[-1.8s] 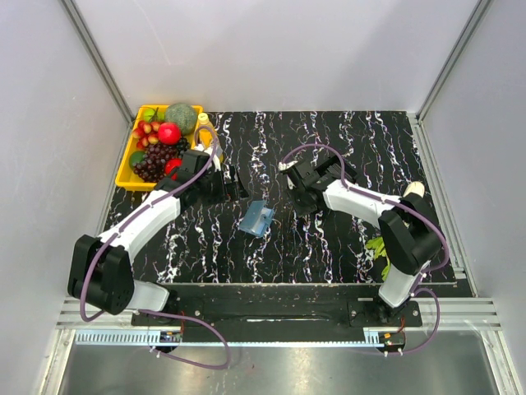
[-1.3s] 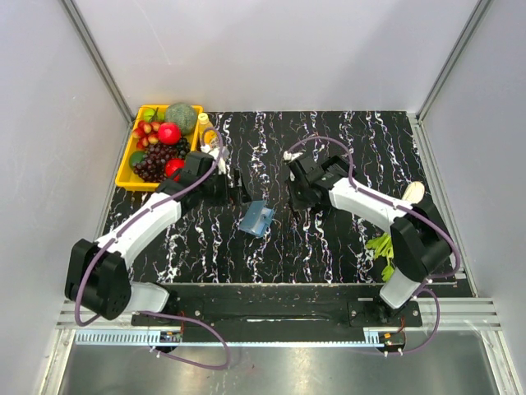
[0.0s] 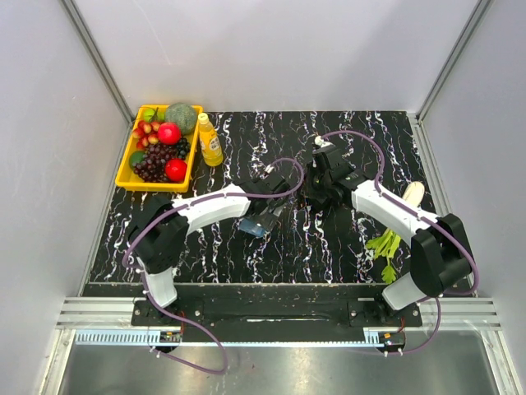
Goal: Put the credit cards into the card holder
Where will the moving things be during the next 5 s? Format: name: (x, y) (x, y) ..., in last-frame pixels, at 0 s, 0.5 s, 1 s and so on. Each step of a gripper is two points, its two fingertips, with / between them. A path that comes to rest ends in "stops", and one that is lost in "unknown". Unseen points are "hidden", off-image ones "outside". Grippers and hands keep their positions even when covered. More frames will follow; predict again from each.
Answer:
blue card holder: (256, 219) (257, 220) (256, 218) (255, 217) (255, 216) (257, 216) (258, 216) (259, 216) (271, 216) (269, 217) (263, 216)
black credit card: (302, 197) (302, 197) (302, 197) (300, 197) (299, 196) (298, 196) (298, 196) (298, 196) (294, 194) (283, 193) (269, 206)
left gripper: (270, 228)/(282, 212) (271, 230)/(281, 216) (266, 227)/(274, 217) (263, 223)/(270, 216) (257, 219)/(264, 214) (257, 218)/(263, 214) (258, 219)/(264, 215) (259, 219)/(264, 215) (265, 215)/(267, 210) (259, 215)/(259, 210) (253, 217)/(251, 212)
right gripper: (302, 193)/(305, 197) (303, 193)/(306, 197) (303, 193)/(306, 197) (302, 193)/(304, 197) (300, 193)/(303, 196) (300, 193)/(302, 196) (300, 193)/(302, 196) (300, 193)/(302, 196) (296, 190)/(298, 194) (286, 189)/(288, 193) (271, 201)/(273, 204)

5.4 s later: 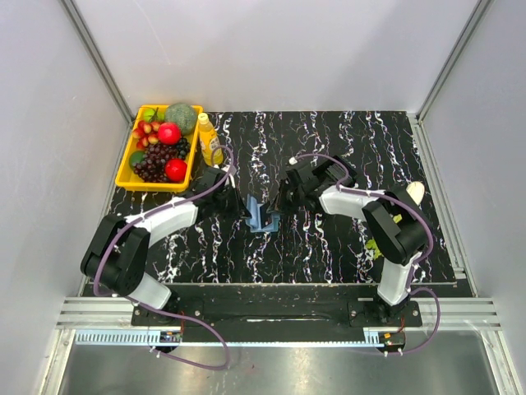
blue card holder: (262, 216) (254, 215) (255, 216) (254, 216) (249, 218) (243, 220) (242, 221) (241, 221) (242, 222) (249, 222) (269, 221)
black credit card: (265, 214) (255, 212) (251, 216) (251, 216) (246, 219) (242, 220) (240, 221) (240, 221) (240, 221) (245, 218) (261, 209)
left gripper: (251, 217)/(249, 212) (243, 217)/(240, 210) (242, 210)/(233, 193) (242, 200)/(233, 182) (236, 199)/(227, 182) (228, 203)/(220, 186) (230, 206)/(223, 190) (229, 203)/(225, 192) (230, 206)/(227, 198) (236, 208)/(234, 202) (254, 207)/(254, 202)
right gripper: (268, 209)/(270, 211) (256, 207)/(259, 210) (251, 211)/(254, 211) (250, 211)/(253, 211) (245, 213)/(248, 214) (240, 216)/(243, 216) (238, 216)/(242, 217) (238, 216)/(242, 217) (238, 216)/(242, 217) (244, 213)/(247, 214) (261, 204)/(264, 206)

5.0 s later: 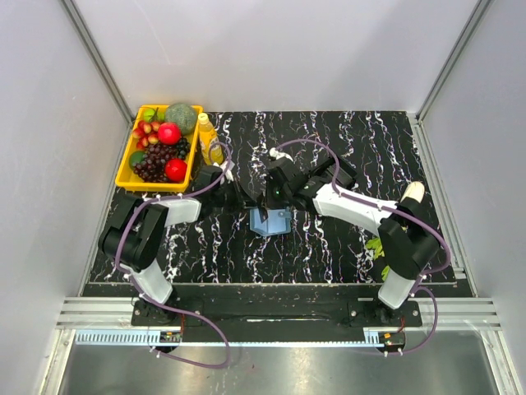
black credit card: (262, 208) (263, 216) (264, 220) stops
left gripper: (256, 207)/(255, 202) (253, 213)/(252, 209) (252, 213)/(250, 209) (257, 209)/(255, 204) (257, 213)/(255, 208) (256, 219)/(254, 215) (256, 221)/(254, 216) (252, 222)/(250, 218) stops
right gripper: (262, 203)/(265, 206) (264, 211)/(267, 214) (265, 214)/(269, 216) (265, 214)/(269, 216) (268, 214)/(271, 216) stops

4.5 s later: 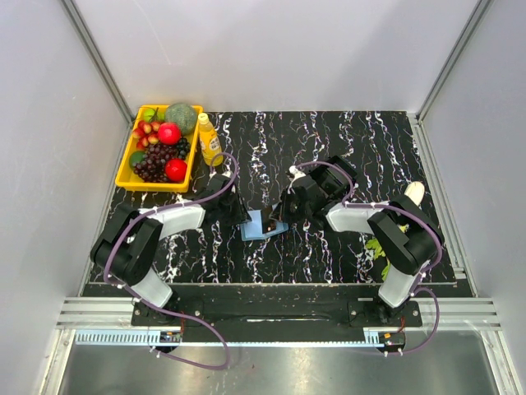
black credit card: (269, 219) (268, 219) (267, 220) (266, 220) (265, 220) (263, 221) (262, 222) (263, 223) (261, 223) stops
right gripper: (271, 215)/(274, 218) (270, 215)/(273, 218) (269, 215)/(271, 218) (268, 215)/(271, 218) (267, 216)/(270, 219) (265, 217)/(268, 220) (264, 219)/(268, 221) (267, 222)/(270, 226) stops

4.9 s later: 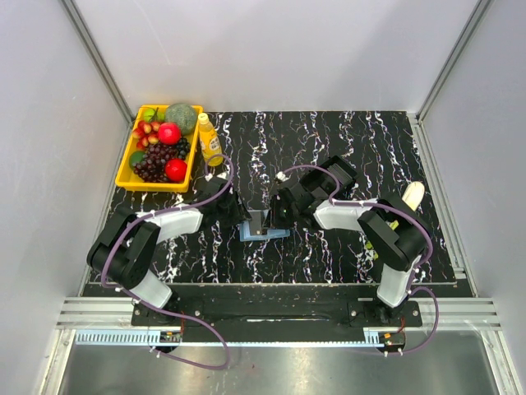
right gripper: (264, 225)/(268, 227) (262, 226)/(268, 228) (263, 224)/(270, 227) (274, 213)/(281, 217) (299, 189)/(306, 194) (319, 172)/(327, 177) (322, 180)/(332, 183) (324, 180)/(333, 181) (325, 181)/(334, 180) stops

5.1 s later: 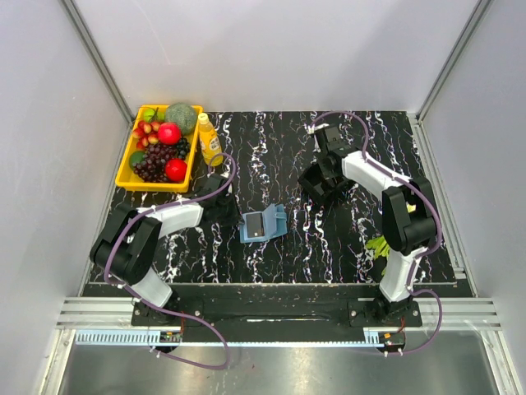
black credit card: (255, 225) (255, 225) (256, 225) (256, 225) (256, 225) (256, 225) (256, 225) (257, 225) (259, 225) (261, 222) (266, 221)
black credit card: hidden hidden hidden hidden hidden (330, 183) (330, 183) (324, 182) (297, 174) (291, 185) (289, 191)
left gripper: (241, 225)/(244, 221) (241, 225)/(244, 221) (242, 225)/(246, 221) (242, 225)/(246, 221) (242, 225)/(246, 221) (242, 225)/(246, 221) (242, 225)/(246, 221) (243, 225)/(246, 221) (245, 225)/(249, 222) (248, 222)/(251, 219) (258, 215)/(261, 210)
right gripper: (328, 183)/(334, 181) (327, 182)/(333, 181) (326, 180)/(332, 179) (327, 181)/(332, 179) (328, 180)/(333, 179) (327, 180)/(332, 179) (327, 179)/(331, 179) (322, 178)/(326, 179) (298, 174)/(301, 177) (292, 184)/(295, 188) (291, 191)/(294, 194)

